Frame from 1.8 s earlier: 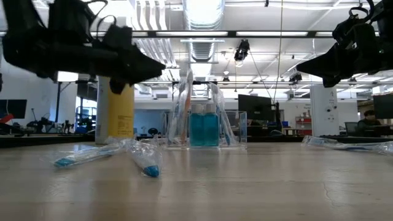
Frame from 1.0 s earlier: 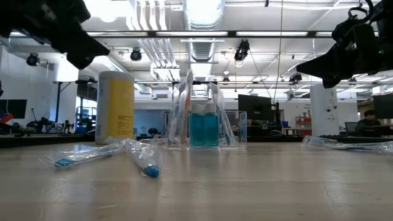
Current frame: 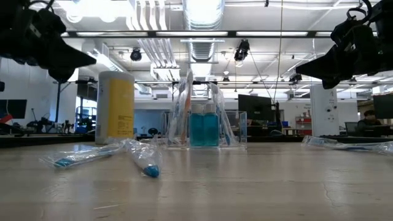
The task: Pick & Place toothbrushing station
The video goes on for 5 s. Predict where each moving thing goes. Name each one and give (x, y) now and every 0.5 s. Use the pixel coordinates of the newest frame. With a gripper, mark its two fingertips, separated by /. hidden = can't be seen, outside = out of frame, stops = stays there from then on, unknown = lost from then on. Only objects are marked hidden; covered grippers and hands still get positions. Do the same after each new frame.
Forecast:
wrapped blue toothbrush: (345, 145) (345, 145) (345, 145) (345, 145) (345, 145) (345, 145) (345, 145) (346, 145) (337, 140) (304, 91) (304, 37)
robot's right gripper: (296, 70)/(295, 70) (295, 68)/(295, 68) (295, 72)/(295, 72) (292, 54)/(292, 54) (321, 73)/(321, 73) (331, 107)/(336, 108) (339, 136)/(343, 131) (351, 154)/(352, 149) (347, 153)/(347, 152) (289, 90)/(289, 91) (296, 10)/(296, 11)

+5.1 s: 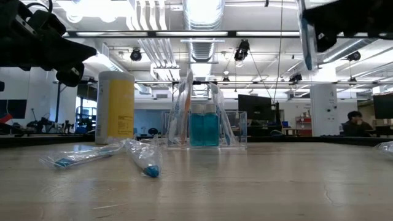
wrapped blue toothbrush: (306, 27) (312, 54) (298, 26) (238, 26) (220, 76) (222, 91) (223, 106) (227, 110) (235, 112) stops
robot's left gripper: (93, 60)/(93, 59) (95, 61)/(94, 60) (96, 61)/(95, 61) (96, 61)/(95, 61) (95, 62)/(95, 61) (95, 62)/(95, 61) (95, 62)/(95, 62) (95, 63)/(94, 62) (94, 62)/(94, 62) (95, 65)/(95, 65) (99, 81)/(99, 80)
robot's right gripper: (302, 15)/(301, 16) (310, 42)/(309, 42) (297, 17)/(297, 17) (240, 19)/(240, 19) (222, 66)/(222, 66) (224, 94)/(224, 94) (224, 99)/(224, 99) (223, 85)/(228, 88) (250, 33)/(250, 39) (289, 28)/(288, 29) (292, 31)/(292, 31)

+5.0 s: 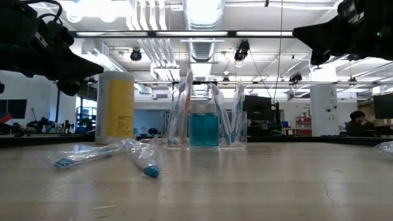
wrapped blue toothbrush: (88, 155) (88, 155) (88, 155) (88, 155) (88, 155) (87, 154) (84, 153) (88, 100) (93, 48) (100, 33) (87, 35)
robot's left gripper: (99, 81)/(99, 80) (98, 82)/(98, 82) (109, 60)/(109, 60) (110, 108)/(112, 104) (99, 133)/(116, 131) (94, 155)/(113, 159) (96, 162)/(104, 164) (107, 139)/(108, 139) (122, 11)/(122, 10) (111, 6)/(111, 6) (92, 27)/(92, 27)
robot's right gripper: (292, 31)/(292, 31) (298, 41)/(298, 41) (298, 62)/(298, 62) (298, 63)/(298, 63) (298, 64)/(298, 64) (297, 56)/(297, 56) (297, 57)/(297, 57) (297, 58)/(297, 58) (297, 58)/(297, 58) (297, 57)/(297, 57) (297, 53)/(296, 53)

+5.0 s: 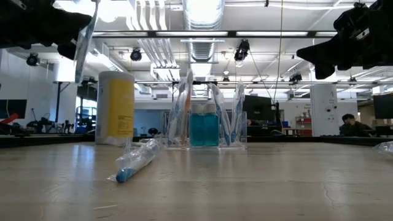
wrapped blue toothbrush: (87, 35) (84, 41) (122, 32) (160, 23) (171, 47) (175, 80) (179, 112) stops
robot's left gripper: (92, 27)/(92, 27) (86, 29)/(86, 29) outside outside (181, 46)/(181, 46) (184, 81)/(184, 81) (183, 100)/(183, 100) (184, 96)/(185, 95) (179, 90)/(182, 89) (129, 35)/(129, 34) (97, 42)/(97, 41)
robot's right gripper: (297, 53)/(296, 53) (297, 49)/(296, 49) (293, 51)/(293, 52) (293, 44)/(293, 45) (294, 41)/(294, 41) (294, 42)/(294, 42) (293, 44)/(293, 44) stops

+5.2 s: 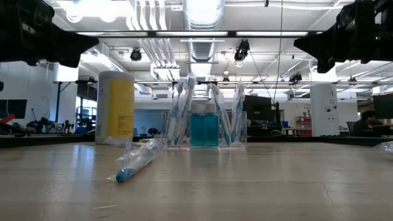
wrapped blue toothbrush: (388, 148) (388, 148) (388, 148) (388, 148) (388, 148) (386, 147) (379, 136) (355, 83) (304, 40) (302, 36) (299, 34)
robot's left gripper: (97, 48)/(97, 48) (95, 61)/(94, 61) (93, 63)/(93, 62) (89, 62)/(88, 62) (89, 63)/(88, 62) (87, 62)/(86, 61) (87, 63)/(86, 63) (87, 63)/(86, 62) (88, 61)/(87, 61) (92, 63)/(92, 62) (94, 63)/(93, 63)
robot's right gripper: (293, 43)/(293, 43) (299, 57)/(299, 57) (328, 57)/(328, 57) (375, 73)/(388, 79) outside outside outside (334, 78)/(334, 78) (285, 4)/(285, 4) outside (306, 28)/(306, 28)

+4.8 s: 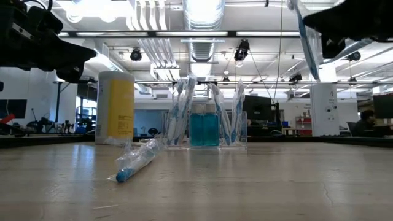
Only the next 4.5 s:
wrapped blue toothbrush: (305, 37) (289, 31) (267, 51) (244, 77) (226, 99) (226, 104) (225, 109) stops
robot's right gripper: (303, 20)/(303, 20) (294, 19)/(294, 19) (248, 20)/(248, 21) (226, 63)/(226, 63) (222, 89)/(222, 89) (223, 99)/(223, 99) (223, 100)/(223, 100) (223, 79)/(228, 83) (257, 20)/(257, 22) (289, 35)/(289, 35)

